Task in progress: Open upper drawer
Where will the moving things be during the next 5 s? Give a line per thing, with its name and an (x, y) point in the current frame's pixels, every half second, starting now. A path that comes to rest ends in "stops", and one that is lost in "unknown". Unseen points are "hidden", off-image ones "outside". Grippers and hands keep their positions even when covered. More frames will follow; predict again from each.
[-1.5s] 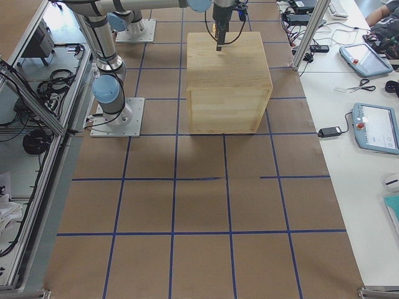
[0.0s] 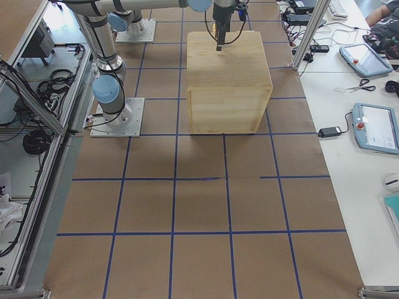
wooden upper drawer: (224, 55) (223, 50) (223, 46) (223, 42) (222, 38) (222, 34) stops

